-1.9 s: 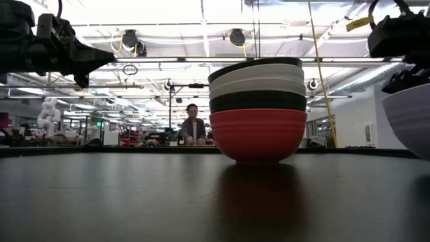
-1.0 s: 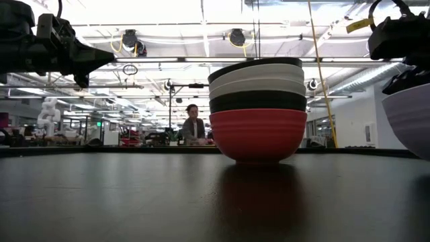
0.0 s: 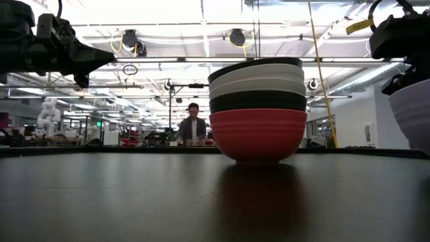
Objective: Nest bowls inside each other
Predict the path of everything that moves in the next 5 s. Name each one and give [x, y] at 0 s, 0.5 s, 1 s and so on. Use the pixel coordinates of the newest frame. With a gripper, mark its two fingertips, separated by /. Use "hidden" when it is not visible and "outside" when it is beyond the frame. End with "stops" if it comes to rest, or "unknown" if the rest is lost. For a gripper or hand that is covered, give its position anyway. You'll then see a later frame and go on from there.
purple bowl: [429, 119] [429, 103] [429, 62] [425, 54] [425, 59] [413, 58] [391, 53] [378, 43] [366, 24] [354, 0] [333, 11]
right gripper: [415, 117]/[411, 119] [411, 99]/[408, 101] [399, 63]/[396, 65] [396, 52]/[393, 54] [399, 53]/[396, 55] [394, 51]/[391, 53] [379, 47]/[377, 49] [371, 40]/[369, 42] [363, 25]/[361, 27] [354, 5]/[352, 7] [337, 15]/[335, 17]

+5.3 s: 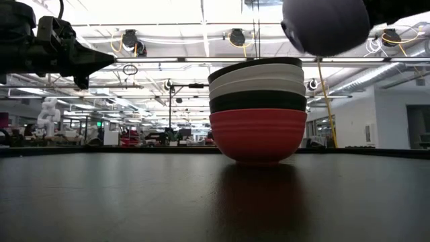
purple bowl: [325, 13] [302, 9] [283, 8] [266, 7] [255, 8] [248, 10] [241, 6] [234, 2] [226, 3] [228, 11] [244, 21]
left gripper: [115, 60]/[113, 58] [115, 64]/[113, 62] [115, 66]/[113, 64] [115, 67]/[113, 65] [115, 69]/[113, 67] [115, 69]/[113, 67] [115, 69]/[113, 67] [115, 69]/[113, 67] [115, 71]/[113, 69] stops
right gripper: [330, 17]/[328, 19] [308, 15]/[307, 17] [290, 15]/[288, 17] [272, 15]/[271, 17] [261, 17]/[259, 19] [253, 18]/[252, 20] [245, 11]/[244, 12] [237, 4]/[236, 5] [231, 6]/[231, 8] [238, 20]/[238, 23] [252, 29]/[253, 32]

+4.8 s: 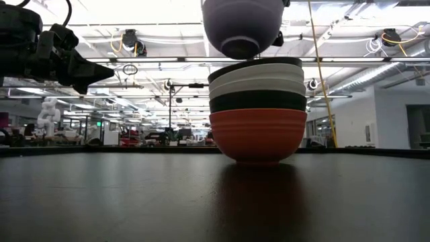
purple bowl: [243, 18] [245, 26] [248, 32] [249, 36] [250, 49] [251, 60] [254, 68] [253, 74] [250, 74] [248, 74] [246, 69]
stack of red, black and white bowls: [257, 110] [257, 110] [257, 110] [257, 110] [257, 110] [257, 110] [258, 110] [255, 109] [252, 109] stops
right gripper: [251, 26]/[252, 28] [252, 34]/[253, 36] [254, 41]/[255, 43] [255, 46]/[256, 48] [256, 58]/[257, 60] [257, 68]/[259, 70] [259, 75]/[261, 77] [259, 80]/[260, 82] [257, 80]/[259, 82] [256, 81]/[258, 83] [255, 76]/[256, 78]

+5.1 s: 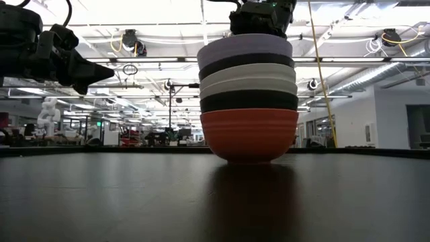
right gripper: [255, 75]/[256, 77] [255, 76]/[261, 80] [254, 75]/[263, 81] [252, 74]/[262, 81] [257, 52]/[266, 59] outside outside [349, 26]/[357, 24] [347, 22]/[355, 20] [345, 18]/[354, 16] [346, 32]/[354, 30]

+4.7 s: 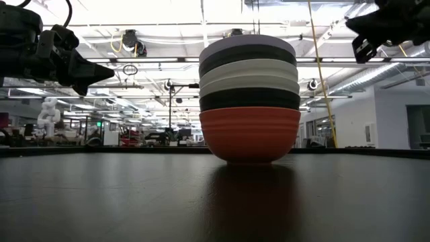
left gripper: [115, 73]/[113, 71] [114, 73]/[112, 71] [114, 73]/[112, 71] [108, 66]/[101, 63] stops
right gripper: [345, 24]/[354, 22] [346, 38]/[355, 35] [347, 54]/[355, 52] [355, 40]/[363, 38] [355, 43]/[364, 41] stops

